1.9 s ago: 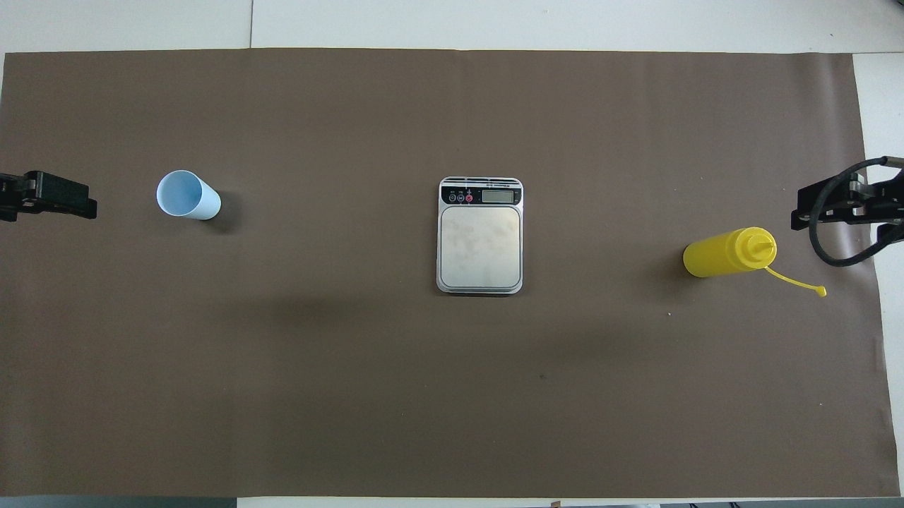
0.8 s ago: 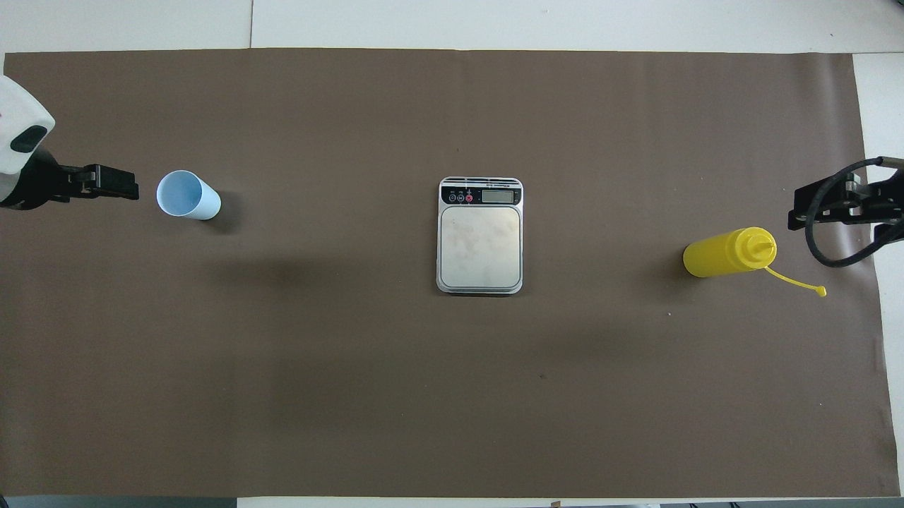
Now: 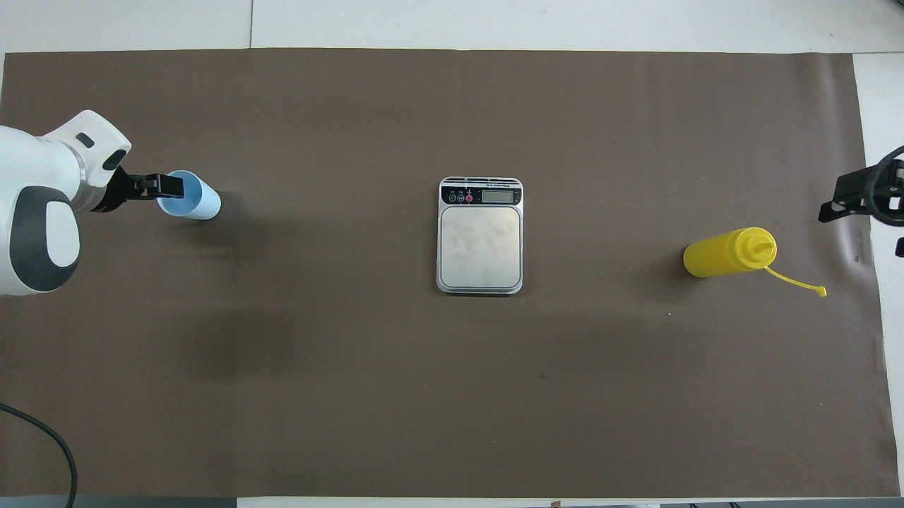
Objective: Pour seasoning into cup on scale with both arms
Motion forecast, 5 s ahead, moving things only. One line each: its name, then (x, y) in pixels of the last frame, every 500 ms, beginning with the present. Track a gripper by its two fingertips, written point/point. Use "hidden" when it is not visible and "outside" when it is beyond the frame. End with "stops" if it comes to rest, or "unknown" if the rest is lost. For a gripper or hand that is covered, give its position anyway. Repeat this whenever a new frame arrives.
light blue cup: (188, 196) (188, 196) (181, 195) (297, 210) (405, 222) (472, 228) stops
yellow squeeze bottle: (730, 253) (730, 253) (730, 253) (730, 253) (730, 253) (730, 253) (730, 253) (730, 253) (722, 248) (680, 212) (608, 202)
robot's left gripper: (175, 190)/(121, 194) (180, 193)/(149, 196) (161, 196)/(158, 196) (267, 205)/(265, 206) (390, 231)/(387, 232) (454, 237)/(451, 239) (473, 225)/(447, 235) (454, 222)/(398, 240) (338, 216)/(279, 228) (202, 208)/(138, 213) (120, 214)/(50, 216)
robot's right gripper: (900, 244)/(826, 215) (870, 260)/(844, 187) (862, 245)/(854, 176) (857, 230)/(840, 173) (829, 254)/(814, 202) (787, 282)/(777, 231) (747, 285)/(738, 233) (726, 284)/(719, 232) (715, 269)/(711, 235) (676, 232)/(673, 198) (609, 220)/(608, 191)

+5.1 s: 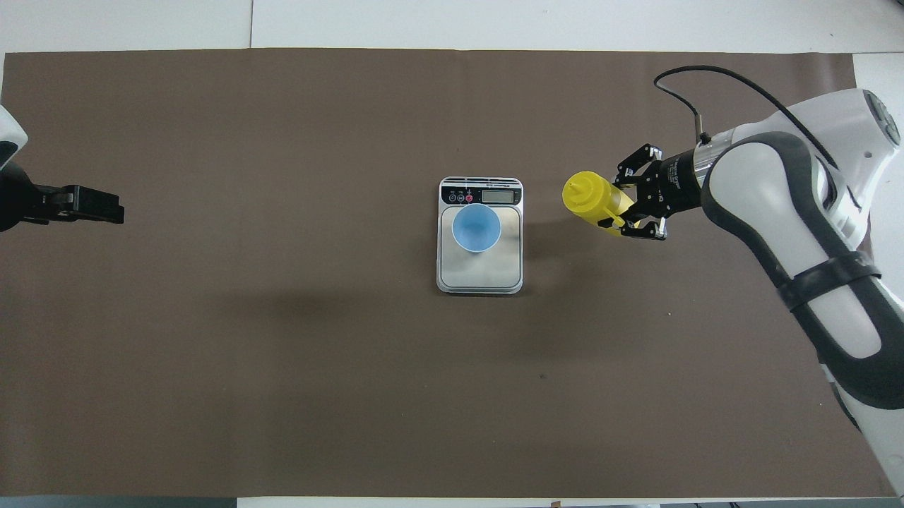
yellow squeeze bottle: (597, 202) (555, 216) (542, 223) (551, 216) (544, 213) (560, 209) (585, 200) (583, 190) (673, 183) (791, 192) (760, 235)
robot's left gripper: (115, 213)/(44, 215) (79, 224)/(2, 224) (84, 229)/(10, 229) stops
robot's right gripper: (603, 222)/(602, 193) (570, 232)/(568, 204) (563, 236)/(559, 207) (580, 226)/(573, 196) (571, 231)/(562, 202) (582, 224)/(573, 195) (588, 222)/(580, 193) (604, 210)/(601, 179) (692, 192)/(691, 160) (782, 215)/(780, 181) (746, 259)/(746, 228)

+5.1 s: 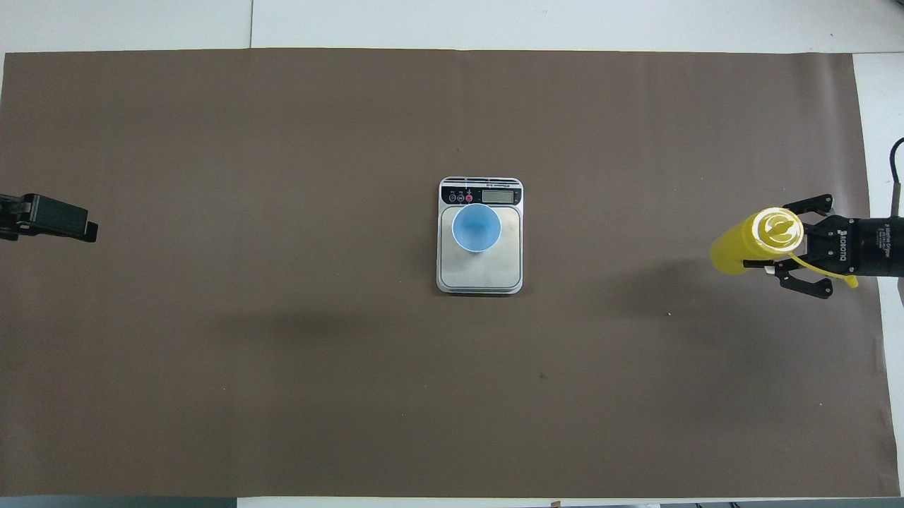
yellow squeeze bottle: (756, 241) (740, 261) (740, 270) stops
robot's right gripper: (743, 260)/(744, 229) (725, 277)/(727, 248) (727, 285)/(730, 256) (725, 287)/(728, 259) (727, 290)/(730, 254) (757, 297)/(760, 243) (824, 319)/(823, 261) (899, 282)/(881, 217) (874, 262)/(836, 194) (859, 252)/(814, 189) (860, 239)/(789, 204)

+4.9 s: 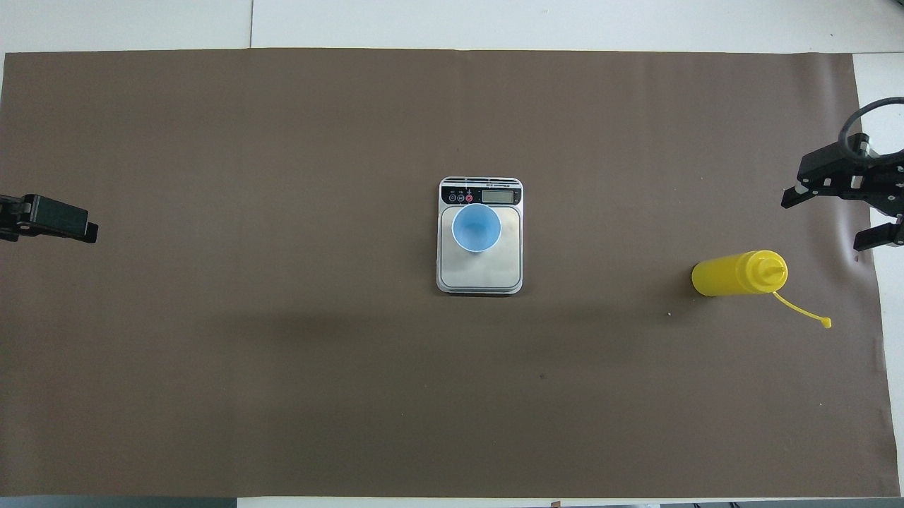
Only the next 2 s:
robot's right gripper: (856, 240)/(788, 200) (866, 249)/(787, 225) stops

